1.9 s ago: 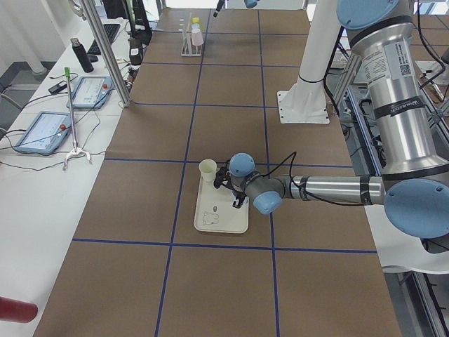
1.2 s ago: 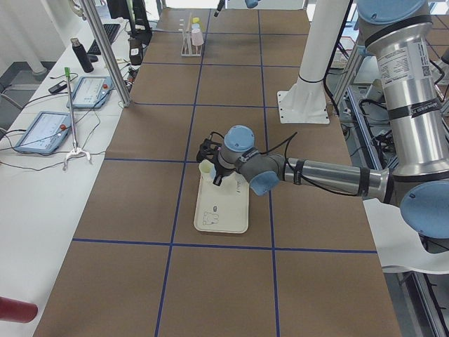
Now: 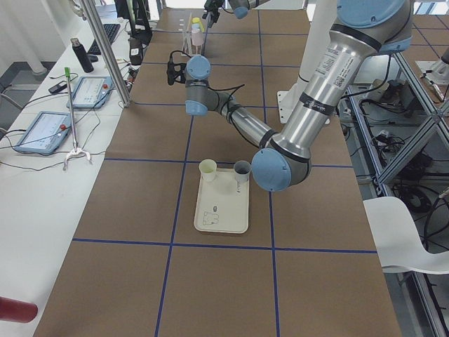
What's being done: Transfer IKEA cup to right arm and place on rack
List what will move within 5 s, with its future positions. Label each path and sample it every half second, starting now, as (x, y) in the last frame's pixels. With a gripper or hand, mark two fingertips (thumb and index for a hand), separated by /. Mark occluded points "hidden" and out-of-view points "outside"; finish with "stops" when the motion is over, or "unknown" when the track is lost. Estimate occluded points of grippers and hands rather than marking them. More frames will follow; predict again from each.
light blue cup: hidden (201, 52) (204, 50) (210, 46) (216, 43) (220, 41) (222, 41) stops
hand on the left: outside outside outside outside outside outside outside outside (33, 9)/(31, 13) (28, 14)/(26, 19) (20, 23)/(18, 28)
robot's left gripper: (188, 81)/(188, 81) (198, 63)/(198, 63) (207, 57)/(207, 56) (214, 53)/(214, 52) (220, 51)/(220, 50) (223, 50)/(223, 49) (225, 50)/(225, 49) stops
robot's right gripper: (204, 21)/(209, 29) (204, 23)/(211, 35) (213, 25)/(221, 41) (216, 26)/(224, 43) (217, 30)/(225, 46) (218, 33)/(226, 49) stops

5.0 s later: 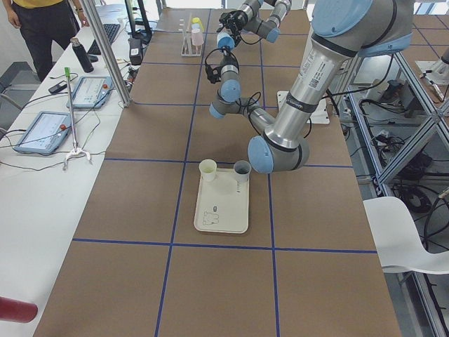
light blue cup: (225, 40) (223, 39) (221, 39) (218, 37) (202, 28) (186, 20) (178, 15) (177, 17) (177, 20) (176, 22) (178, 25)
hand on the left: (20, 23)/(18, 28) outside outside outside outside (17, 51)/(15, 56) (44, 44)/(43, 49) (47, 44)/(45, 49) (46, 45)/(43, 50) (44, 46)/(41, 51) (54, 48)/(53, 54)
hand on the right: (82, 23)/(86, 27) (74, 24)/(78, 28) (65, 25)/(70, 29) (58, 25)/(63, 29) (61, 24)/(66, 28) (64, 23)/(69, 27) (68, 19)/(74, 24) (71, 20)/(77, 23) (74, 20)/(80, 23) (76, 21)/(83, 23) (76, 24)/(86, 26)
robot's left gripper: (228, 48)/(228, 48) (228, 48)/(228, 47) (229, 53)/(225, 43) (224, 61)/(219, 44) (219, 64)/(214, 47) (217, 65)/(213, 48) (216, 68)/(213, 51) stops
robot's right gripper: (218, 34)/(226, 49) (218, 36)/(224, 48) (217, 35)/(222, 46) (212, 33)/(217, 44) (201, 33)/(204, 40) (182, 18)/(186, 19) (174, 12)/(178, 10) (172, 17)/(176, 14) (172, 19)/(176, 16) stops

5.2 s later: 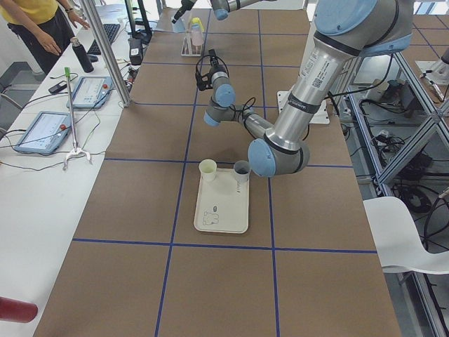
light blue cup: (179, 26) (180, 29) (181, 32) stops
hand on the left: (60, 49)/(59, 55) (63, 58)/(60, 64) (63, 60)/(62, 65) (64, 61)/(64, 67) (63, 64)/(63, 69) stops
hand on the right: (75, 26)/(87, 28) (75, 27)/(87, 29) (73, 32)/(83, 35) (71, 37)/(79, 40) (70, 38)/(79, 41) (69, 40)/(79, 42) stops
robot's left gripper: (215, 68)/(211, 51) (215, 68)/(212, 51) (213, 68)/(210, 51) (192, 85)/(199, 68) (161, 113)/(175, 99) (157, 158)/(170, 143) (165, 175)/(174, 159) (197, 181)/(205, 164) (227, 183)/(235, 166) (238, 184)/(245, 168) (242, 182)/(245, 174)
robot's right gripper: (174, 24)/(177, 21) (177, 27)/(180, 24) (178, 27)/(182, 22) (181, 22)/(184, 18) (193, 19)/(196, 16) (198, 25)/(201, 23) stops

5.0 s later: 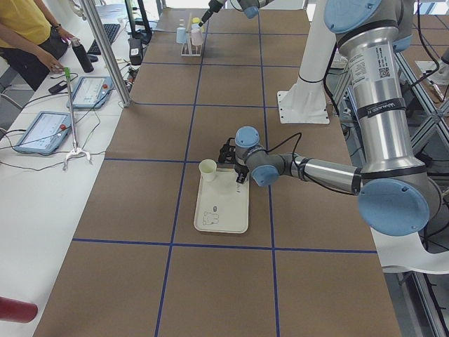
grey cup: (242, 171) (242, 171) hidden hidden hidden hidden (215, 41) (218, 39) (222, 37) (225, 35) (226, 34)
hand on the right: (67, 41)/(76, 42) (67, 41)/(76, 42) (68, 39)/(78, 39) (69, 38)/(80, 36) (70, 38)/(81, 35) (69, 39)/(80, 39) (69, 41)/(79, 42) (68, 41)/(78, 42) (68, 41)/(78, 42) (68, 41)/(77, 42) (67, 40)/(79, 39)
robot's left gripper: (241, 183)/(245, 172) (241, 176)/(241, 175) (221, 149)/(221, 148) (208, 100)/(209, 100) (207, 77)/(207, 77) (211, 56)/(211, 56) (217, 49)/(217, 49) (221, 47)/(221, 47) (225, 45)/(225, 44) (227, 45)/(227, 44) (229, 42)/(229, 42)
robot's right gripper: (200, 28)/(204, 24) (201, 26)/(204, 23) (205, 28)/(209, 29) (210, 31)/(216, 37) (214, 23)/(223, 35) (219, 24)/(227, 39) (222, 25)/(230, 41) stops

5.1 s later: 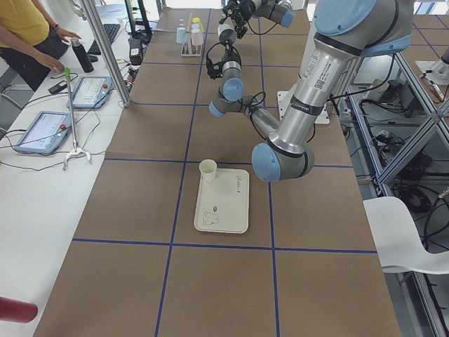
grey cup: (227, 34) (227, 34) (228, 34) (220, 33) (207, 32) (193, 25) (175, 9) (174, 11) (176, 14) stops
hand on the left: (62, 67)/(61, 72) (61, 68)/(59, 73) (59, 69)/(56, 74) (58, 69)/(55, 74) (57, 68)/(54, 74) (56, 68)/(54, 74) (57, 68)/(55, 74) (59, 64)/(58, 69) (60, 59)/(60, 64) (58, 56)/(57, 62) (55, 54)/(54, 59)
hand on the right: (67, 40)/(79, 38) (69, 38)/(79, 36) (70, 36)/(78, 34) (69, 37)/(75, 36) (66, 39)/(72, 39) (65, 40)/(70, 41) (65, 40)/(71, 41) (68, 36)/(77, 38) (71, 33)/(83, 34) (75, 33)/(87, 33) (78, 33)/(90, 33)
robot's left gripper: (229, 42)/(229, 41) (230, 42)/(230, 42) (230, 42)/(230, 40) (232, 52)/(228, 36) (226, 61)/(224, 43) (223, 63)/(222, 45) stops
robot's right gripper: (221, 26)/(229, 42) (221, 26)/(229, 42) (221, 30)/(227, 41) (220, 29)/(226, 40) (210, 29)/(215, 38) (187, 18)/(192, 21) (170, 4)/(176, 2) (168, 7)/(173, 4) (172, 12)/(177, 7) stops

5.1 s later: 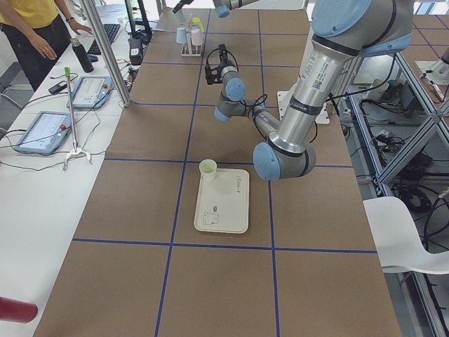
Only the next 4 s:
grey cup: (178, 16) (178, 17) (179, 18) (179, 19) (180, 21) (181, 22) (181, 24) stops
hand on the left: (55, 53)/(53, 59) (76, 56)/(77, 61) (98, 59)/(101, 64) (82, 56)/(85, 60) outside outside outside outside outside
hand on the right: (79, 33)/(91, 33) outside outside (60, 27)/(66, 30) outside outside outside outside outside
robot's right gripper: (175, 14)/(179, 9) (174, 15)/(179, 11) (175, 16)/(179, 11) (175, 16)/(180, 12) (176, 18)/(180, 14) (176, 20)/(181, 16) stops

